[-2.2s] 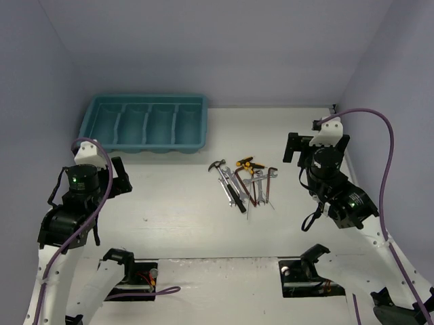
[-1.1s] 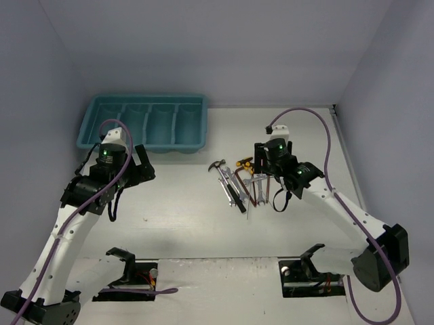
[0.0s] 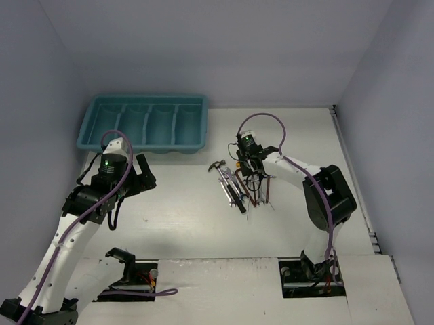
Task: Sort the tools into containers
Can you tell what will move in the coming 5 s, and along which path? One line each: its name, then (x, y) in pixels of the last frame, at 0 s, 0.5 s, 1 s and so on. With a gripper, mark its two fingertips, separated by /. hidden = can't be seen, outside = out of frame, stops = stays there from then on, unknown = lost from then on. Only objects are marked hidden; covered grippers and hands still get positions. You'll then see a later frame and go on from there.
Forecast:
yellow and black T-handle hex key: (252, 174) (252, 174) (252, 174) (252, 174) (252, 173) (254, 165) (243, 140) (220, 135) (215, 133) (215, 133) (210, 133)
robot's left gripper: (129, 185)/(154, 178) (130, 186)/(154, 178) (132, 186)/(156, 179) (133, 185)/(158, 178) (133, 185)/(158, 178) (135, 180)/(159, 174) (155, 163)/(174, 157) (201, 145)/(214, 142) (213, 138)/(222, 136) (217, 138)/(220, 138) (212, 137)/(215, 137)
robot's right gripper: (246, 172)/(252, 170) (247, 171)/(251, 169) (255, 178)/(259, 177) (255, 185)/(259, 184) (257, 188)/(259, 187) (258, 178)/(260, 178) (245, 162)/(247, 162) (222, 159)/(224, 158) (218, 158)/(220, 157) (217, 157)/(219, 157) (211, 157)/(222, 155)

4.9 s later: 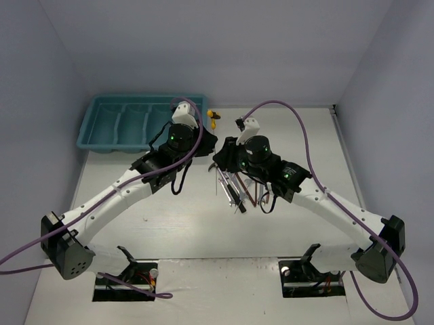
yellow and black T-handle hex key: (214, 134) (171, 126) (124, 118) (104, 113) (105, 115) (110, 117) (110, 117) hidden (110, 117) hidden hidden
robot's left gripper: (215, 138)/(217, 138) (157, 120)/(159, 119) (118, 109)/(121, 108) (98, 102)/(100, 101) (107, 113)/(109, 113) (99, 123)/(103, 121) (82, 113)/(95, 106) (114, 132)/(132, 124) (125, 149)/(147, 142) (128, 153)/(150, 147) (138, 152)/(160, 148)
robot's right gripper: (213, 157)/(220, 156) (213, 158)/(229, 154) (224, 162)/(241, 157) (239, 161)/(255, 157) (238, 168)/(254, 164) (240, 169)/(256, 165) (253, 164)/(266, 162) (249, 172)/(255, 173) (245, 185)/(251, 187) (248, 187)/(252, 189) (246, 188)/(248, 189)

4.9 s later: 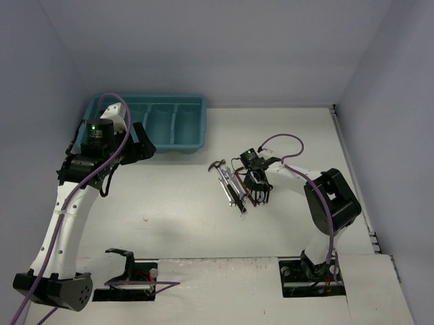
yellow and black T-handle hex key: (254, 179) (249, 163) (238, 150) (230, 148) (228, 148) (228, 147) (194, 136) (112, 105) (96, 105) (95, 110) (101, 125)
robot's left gripper: (133, 153)/(155, 148) (156, 152)/(176, 148) (198, 150)/(215, 147) (216, 145)/(230, 144) (224, 149)/(235, 149) (233, 150)/(235, 149) (210, 140)/(212, 140) (118, 105)/(120, 104) (105, 110)/(107, 109) (96, 114)/(98, 114) (103, 121)/(105, 121)
robot's right gripper: (249, 188)/(250, 188) (245, 176)/(247, 177) (237, 168)/(239, 168) (229, 167)/(231, 166) (227, 166)/(228, 166) (225, 166)/(227, 166) (220, 165)/(232, 162) (225, 164)/(238, 159) (234, 163)/(248, 160) (237, 168)/(250, 164) (239, 168)/(251, 164)

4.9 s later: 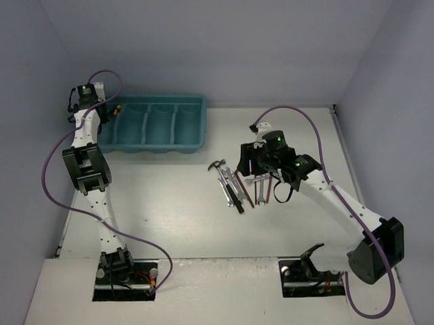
claw hammer with black grip: (227, 186) (227, 186) (227, 186) (227, 186) (227, 186) (227, 186) (227, 186) (225, 186) (226, 180) (203, 140) (197, 133)
robot's left gripper: (103, 122)/(105, 122) (101, 117)/(109, 116) (80, 99)/(93, 95) (113, 141)/(133, 135) (157, 173)/(177, 168) (160, 179)/(180, 175) (142, 190)/(165, 184) (134, 194)/(157, 188) (132, 192)/(156, 186) (125, 182)/(151, 177) (125, 182)/(151, 177)
robot's right gripper: (238, 167)/(251, 164) (239, 169)/(252, 165) (240, 168)/(253, 165) (241, 175)/(254, 173) (231, 194)/(240, 191) (227, 185)/(234, 183) (216, 173)/(222, 171) (217, 173)/(220, 172) (217, 168)/(220, 167) (196, 118)/(200, 118) (191, 120)/(194, 120)

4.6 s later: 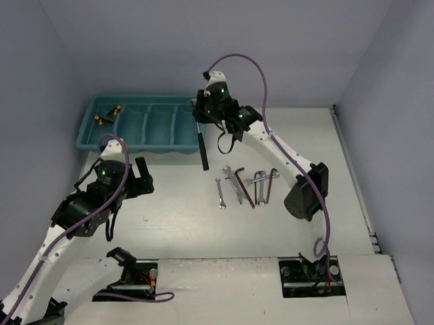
claw hammer with black grip: (200, 134) (197, 133) (194, 132) (192, 132) (192, 132) (192, 132) (191, 129) (189, 126) stops
robot's left gripper: (125, 182)/(150, 177) (125, 182)/(151, 177) (127, 182)/(153, 178) (133, 182)/(158, 177) (158, 178)/(181, 173) (151, 177)/(175, 171) (140, 187)/(164, 181) (138, 188)/(162, 182) (150, 184)/(173, 179) (197, 185)/(213, 183) (211, 194)/(223, 193)
robot's right gripper: (194, 114)/(198, 114) (191, 120)/(194, 121) (189, 115)/(193, 117) (190, 114)/(197, 116) (224, 109)/(233, 109) (206, 151)/(215, 149) (193, 148)/(202, 145) (189, 148)/(198, 146) (200, 143)/(210, 140) (269, 154)/(280, 155) (277, 164)/(288, 166)

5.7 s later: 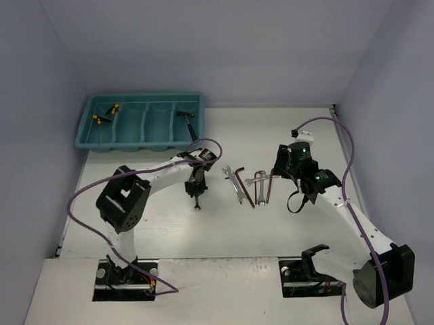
small silver wrench: (196, 194) (143, 137) (130, 125) (132, 132) hidden hidden (132, 132) stops
large silver wrench: (234, 183) (234, 183) (234, 183) (234, 183) (234, 183) (234, 183) (233, 183) (222, 176) (207, 172) (199, 174) (197, 173)
robot's left gripper: (195, 194)/(197, 194) (142, 138)/(145, 137) (128, 124)/(132, 124) (125, 130)/(140, 128) (118, 154)/(139, 149) (118, 172)/(140, 167) (119, 172)/(141, 167) (135, 170)/(154, 163) (175, 163)/(191, 157) (183, 158)/(195, 153) (192, 158)/(195, 157)
robot's right gripper: (275, 165)/(287, 167) (273, 166)/(284, 168) (267, 170)/(279, 171) (264, 175)/(276, 175) (238, 182)/(248, 179) (229, 186)/(237, 182) (230, 183)/(233, 181) (221, 174)/(224, 173) (200, 171)/(203, 170) (192, 171)/(196, 170) (191, 169)/(194, 167)

